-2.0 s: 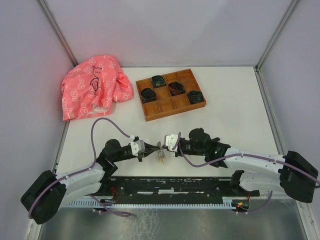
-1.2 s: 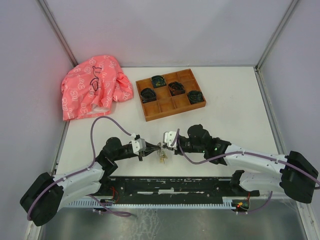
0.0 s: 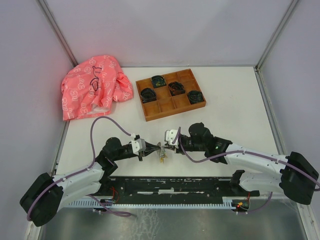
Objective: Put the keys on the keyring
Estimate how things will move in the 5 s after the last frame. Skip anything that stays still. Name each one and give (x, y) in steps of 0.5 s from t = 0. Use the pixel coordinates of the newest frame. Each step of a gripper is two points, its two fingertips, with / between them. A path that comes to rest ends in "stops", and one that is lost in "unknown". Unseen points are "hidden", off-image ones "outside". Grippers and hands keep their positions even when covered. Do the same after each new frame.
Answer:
robot's left gripper: (160, 147)/(160, 147) (160, 147)/(160, 147) (161, 148)/(161, 148) (160, 145)/(160, 145) (161, 142)/(161, 142) (161, 142)/(161, 142) (161, 143)/(161, 143) (161, 143)/(161, 143) (161, 142)/(161, 143) (160, 140)/(162, 145) (164, 142)/(166, 146)

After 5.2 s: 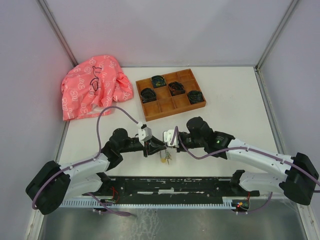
robot's right gripper: (167, 145)/(167, 145) (167, 146)/(167, 146) (168, 145)/(168, 145) (165, 146)/(165, 146) (167, 145)/(167, 145) (167, 147)/(167, 147) (167, 148)/(167, 148) (168, 148)/(168, 148) (170, 146)/(170, 146) (168, 146)/(168, 146) (169, 151)/(169, 147)

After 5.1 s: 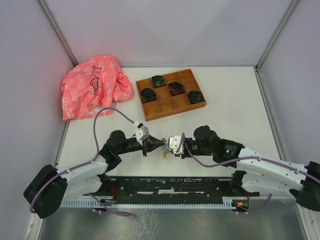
keyring with tagged keys: (166, 149) (164, 146) (163, 145) (162, 144) (162, 143) (163, 142) stops
blue-tagged key: (167, 148) (165, 146) (164, 145) (164, 144) hidden hidden (166, 140) stops
robot's left gripper: (165, 143)/(165, 143) (163, 139)/(163, 139) (162, 136)/(162, 136) (162, 136)/(162, 136) (165, 136)/(165, 137) (164, 135)/(167, 141) (163, 135)/(167, 140) (159, 128)/(163, 132) (157, 128)/(162, 130) (159, 131)/(163, 132) (161, 131)/(164, 132)
robot's right gripper: (170, 151)/(170, 146) (168, 152)/(172, 142) (165, 152)/(171, 145) (162, 146)/(166, 142) (164, 143)/(165, 141) (163, 140)/(165, 139) (163, 140)/(165, 138) (167, 141)/(169, 139) stops

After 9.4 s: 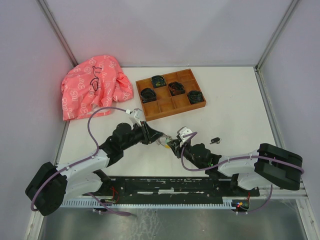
keyring with tagged keys: (164, 141) (164, 140) (164, 140) (164, 141) (164, 141) (167, 144) (168, 145) (169, 147) stops
blue-tagged key: (168, 141) (168, 141) (167, 141) (167, 141) (168, 142) (170, 145) (170, 146) (171, 147) (170, 149) stops
robot's left gripper: (160, 133)/(162, 133) (162, 134)/(163, 134) (164, 132)/(164, 132) (164, 133)/(164, 133) (164, 131)/(164, 131) (165, 131)/(165, 131) (167, 134)/(167, 134) (168, 136)/(168, 136) (169, 137)/(169, 137) (169, 138)/(169, 138) (165, 138)/(166, 140)
robot's right gripper: (168, 142)/(170, 140) (168, 142)/(170, 140) (168, 142)/(170, 140) (168, 142)/(170, 140) (168, 143)/(169, 141) (169, 147)/(172, 143) (175, 142)/(179, 135) (171, 137)/(173, 133) (169, 140)/(170, 136) (168, 141)/(168, 141) (169, 140)/(169, 140)

